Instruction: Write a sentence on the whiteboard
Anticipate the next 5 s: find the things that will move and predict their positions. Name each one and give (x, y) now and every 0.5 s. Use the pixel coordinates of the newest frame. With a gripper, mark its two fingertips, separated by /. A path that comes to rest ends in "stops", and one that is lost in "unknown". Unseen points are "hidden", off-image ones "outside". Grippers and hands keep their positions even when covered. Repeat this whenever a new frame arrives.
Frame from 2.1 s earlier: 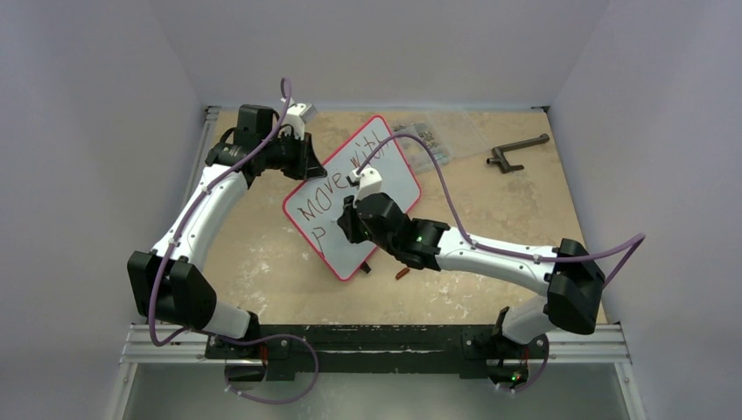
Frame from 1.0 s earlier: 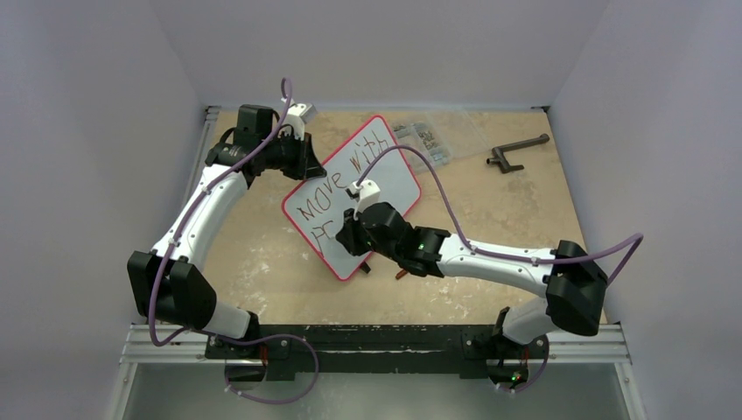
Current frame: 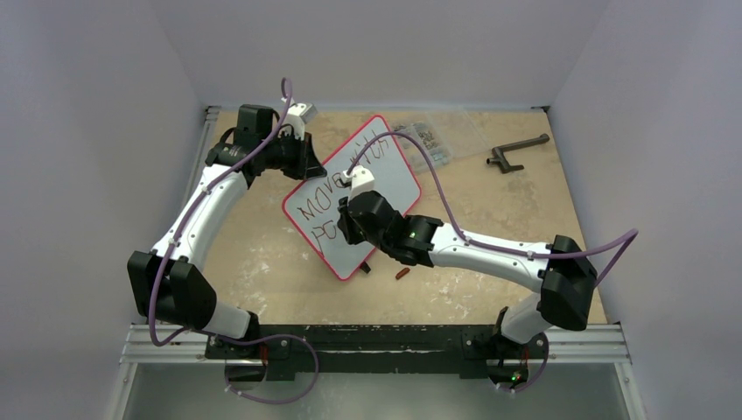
whiteboard marker: (342, 223) (342, 223) (348, 218) (354, 210) (359, 201) (352, 205) (348, 206) (349, 209) (356, 210) (361, 209) (365, 204)
robot's right gripper: (341, 221)/(343, 220) (341, 221)/(344, 220) (345, 225)/(347, 224) (352, 213)/(355, 212) (357, 198)/(360, 197) (351, 203)/(354, 202) (346, 205)/(348, 204) (346, 206)/(348, 205) (358, 208)/(361, 208) (357, 214)/(359, 214) (358, 219)/(361, 218)

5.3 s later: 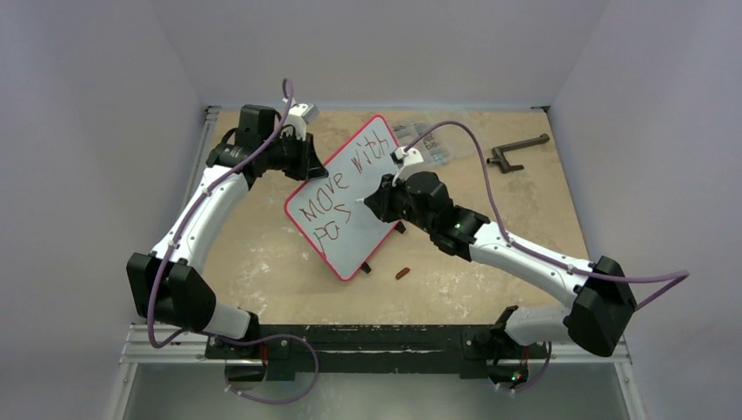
whiteboard marker: (368, 201) (365, 196) (364, 195) (363, 200) (368, 202) (372, 207) (370, 211) (368, 206) (381, 191) (376, 188) (376, 185)
robot's right gripper: (367, 199)/(370, 199) (366, 189)/(368, 189) (361, 193)/(364, 192) (359, 196)/(361, 195) (368, 200)/(370, 199) (372, 206)/(374, 205) (369, 211)/(372, 211) (367, 205)/(369, 204) (380, 189)/(382, 188) (376, 189)/(378, 188) (375, 183)/(377, 182)

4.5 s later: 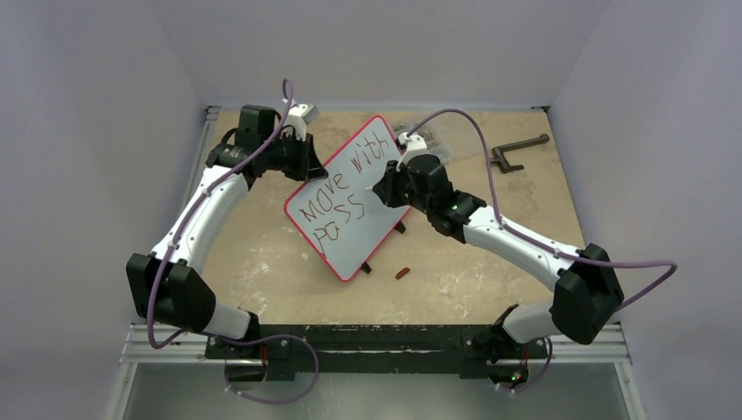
robot's right gripper: (376, 187)/(378, 187) (375, 183)/(377, 182) (378, 190)/(380, 189) (383, 198)/(385, 198) (373, 177)/(376, 176) (370, 176)/(372, 175) (372, 177)/(374, 177) (377, 176)/(379, 175) (384, 173)/(387, 173) (382, 176)/(384, 176) (386, 187)/(388, 187)

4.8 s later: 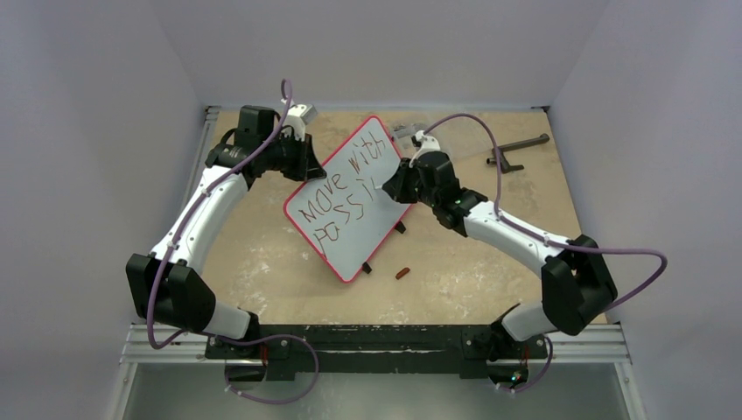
whiteboard marker: (386, 187) (387, 182) (386, 177) (387, 173) (395, 170) (392, 173) (392, 177) (392, 179) (392, 178) (392, 171) (396, 170)
robot's right gripper: (384, 186)/(387, 186) (388, 181)/(391, 181) (384, 177)/(387, 177) (381, 175)/(383, 175) (395, 168)/(398, 168) (390, 173)/(392, 173) (389, 174)/(391, 174) (392, 181)/(394, 181) (391, 179)/(394, 179) (390, 170)/(392, 171) (395, 169)/(398, 169)

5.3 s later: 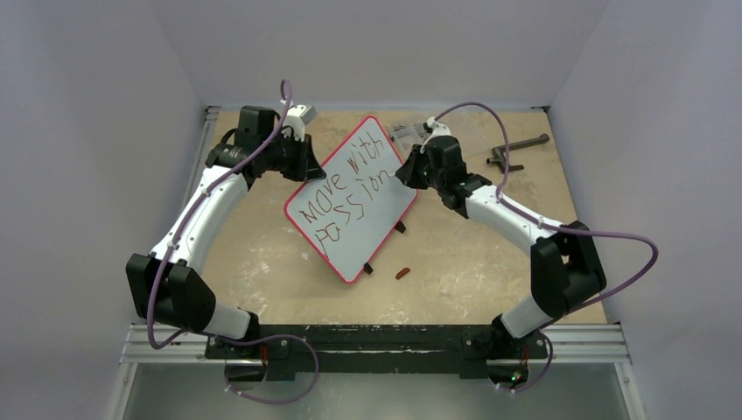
whiteboard marker: (399, 173) (404, 185) (376, 214) (364, 228) (365, 238) (366, 245) (367, 247) (366, 234) (369, 232) (375, 236) (376, 226)
robot's right gripper: (398, 174)/(400, 174) (404, 183)/(407, 183) (373, 215)/(375, 214) (362, 232)/(363, 231) (362, 236)/(364, 235) (367, 250)/(369, 249) (364, 244)/(366, 243) (361, 230)/(363, 229) (366, 228)/(368, 227) (374, 237)/(377, 236) (374, 219)/(377, 219)

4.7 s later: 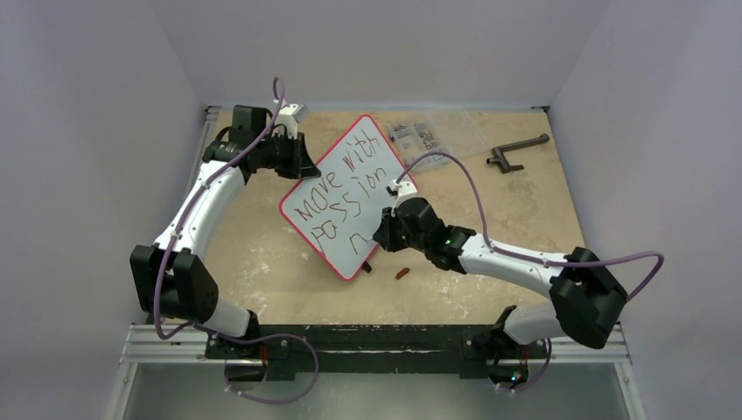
whiteboard marker: (377, 237) (376, 218) (375, 221) (379, 231) (378, 222) (377, 221) (372, 219) (375, 211) (378, 208) (380, 213) (383, 218)
robot's right gripper: (375, 235)/(378, 235) (374, 214)/(377, 213) (373, 219)/(375, 219) (378, 231)/(380, 230) (376, 222)/(379, 221) (375, 221)/(377, 220) (371, 219)/(373, 218) (372, 208)/(374, 207) (379, 208)/(381, 208) (376, 211)/(379, 210) (383, 221)/(385, 220)

